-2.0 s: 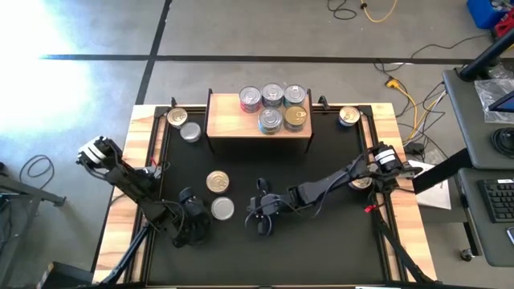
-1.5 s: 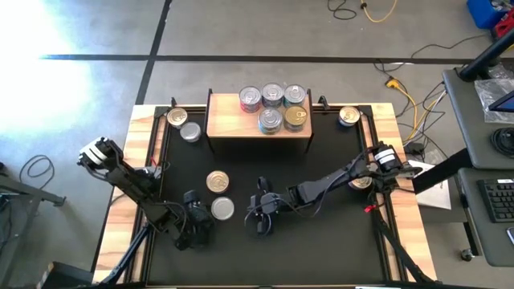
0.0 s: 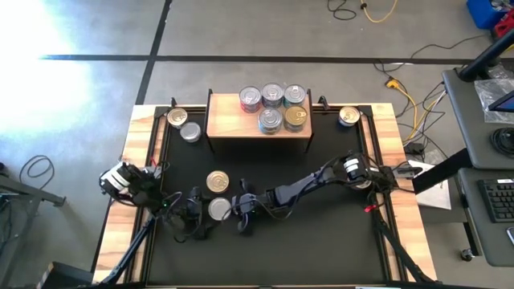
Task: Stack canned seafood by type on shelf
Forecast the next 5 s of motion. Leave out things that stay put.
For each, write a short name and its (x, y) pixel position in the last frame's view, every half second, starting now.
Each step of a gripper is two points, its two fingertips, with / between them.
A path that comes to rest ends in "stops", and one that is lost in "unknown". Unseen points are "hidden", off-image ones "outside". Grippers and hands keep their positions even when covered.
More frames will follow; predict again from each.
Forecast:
short silver can: (220, 209) (227, 209) (231, 212) (234, 214) (234, 212) (233, 197) (233, 174) (235, 145) (240, 126) (246, 124) (247, 123)
left gripper: (214, 198)/(213, 224) (220, 199)/(218, 225) (225, 202)/(222, 226) (228, 204)/(226, 227) (229, 202)/(226, 225) (229, 188)/(226, 210) (228, 164)/(225, 187) (231, 136)/(229, 158) (237, 117)/(236, 138) (243, 115)/(241, 136) (243, 114)/(242, 135)
right gripper: (233, 206)/(234, 210) (238, 207)/(238, 211) (241, 209)/(242, 213) (244, 210)/(245, 214) (245, 209)/(246, 213) (249, 196)/(249, 200) (256, 177)/(256, 181) (260, 149)/(260, 153) (262, 130)/(262, 134) (261, 128)/(261, 132) (256, 125)/(257, 129)

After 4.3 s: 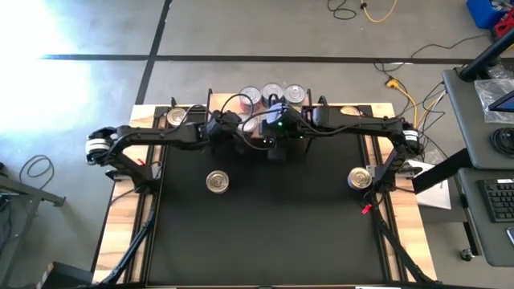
left gripper: (243, 115)/(241, 136) (243, 115)/(242, 135) (244, 114)/(242, 135) (244, 113)/(242, 136) (242, 112)/(241, 138) (233, 115)/(234, 142) (216, 130)/(218, 158) (206, 154)/(205, 181) (209, 176)/(200, 201) (200, 176)/(190, 199) (194, 171)/(184, 194)
right gripper: (263, 129)/(263, 133) (258, 126)/(258, 130) (253, 124)/(254, 128) (250, 121)/(251, 125) (251, 121)/(252, 125) (252, 120)/(253, 124) (253, 120)/(254, 124) (252, 120)/(253, 124) (247, 128)/(248, 132) (243, 170)/(244, 174) (249, 193)/(249, 197)

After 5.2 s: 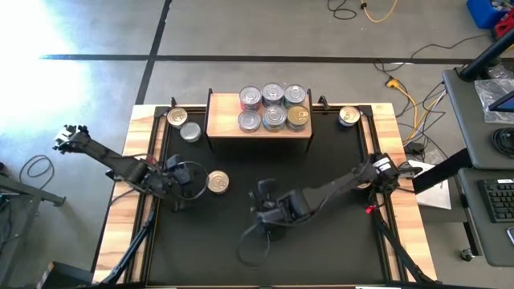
short silver can: (190, 132) (190, 132) (190, 132) (190, 132) (191, 133) (195, 140) (198, 160) (204, 185) (233, 206) (245, 218) (245, 221)
gold pull-tab can with red label: (218, 181) (218, 181) (218, 181) (218, 181) (218, 181) (218, 181) (218, 181) (225, 187) (245, 190) (253, 192) (253, 192)
left gripper: (193, 170)/(183, 193) (190, 151)/(186, 174) (184, 134)/(190, 154) (181, 122)/(194, 140) (185, 124)/(195, 143) (191, 131)/(195, 151) (198, 150)/(195, 170) (206, 176)/(198, 195) (236, 196)/(225, 215) (231, 215)/(218, 233) (215, 219)/(201, 237)
right gripper: (252, 197)/(251, 202) (256, 201)/(255, 206) (258, 203)/(257, 206) (261, 206)/(259, 209) (263, 211)/(262, 214) (268, 218)/(267, 221) (280, 236)/(279, 240) (291, 254)/(289, 257) (291, 257)/(290, 260) (289, 254)/(287, 257) (274, 245)/(273, 248)

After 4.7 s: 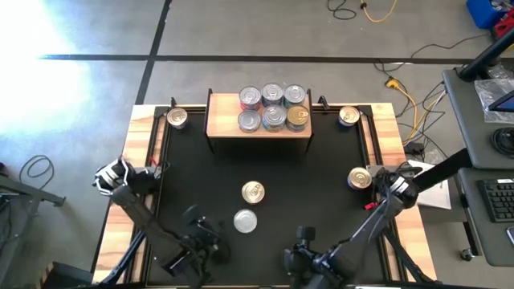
short silver can: (245, 221) (245, 221) (245, 221) (246, 220) (247, 218) (247, 214) (248, 213) (248, 213) (248, 212) (247, 202) (242, 179)
left gripper: (221, 222)/(206, 241) (210, 218)/(197, 235) (224, 214)/(215, 234) (237, 211)/(231, 232) (242, 207)/(237, 229) (243, 203)/(238, 226) (244, 201)/(239, 225) (247, 201)/(242, 224) (248, 201)/(242, 223) (245, 192)/(240, 214) (239, 169)/(235, 192)
right gripper: (287, 251)/(285, 254) (266, 241)/(264, 244) (261, 232)/(259, 236) (258, 226)/(257, 230) (258, 222)/(256, 226) (258, 217)/(256, 221) (257, 213)/(257, 217) (259, 212)/(258, 216) (259, 212)/(258, 216) (258, 208)/(257, 212) (254, 195)/(253, 199)

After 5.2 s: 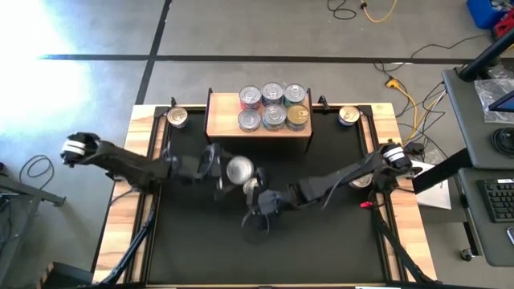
short silver can: (240, 170) (243, 132) (245, 120) (248, 117) (248, 116) (249, 115) (249, 115) (248, 115) (247, 116) stops
left gripper: (236, 160)/(233, 183) (239, 123)/(238, 144) (240, 110)/(241, 132) (242, 107)/(244, 129) (244, 106)/(245, 128) (244, 106)/(245, 127) (245, 105)/(246, 127) (244, 105)/(245, 127) stops
right gripper: (252, 190)/(251, 194) (249, 145)/(249, 149) (253, 122)/(253, 127) (255, 118)/(255, 122) stops

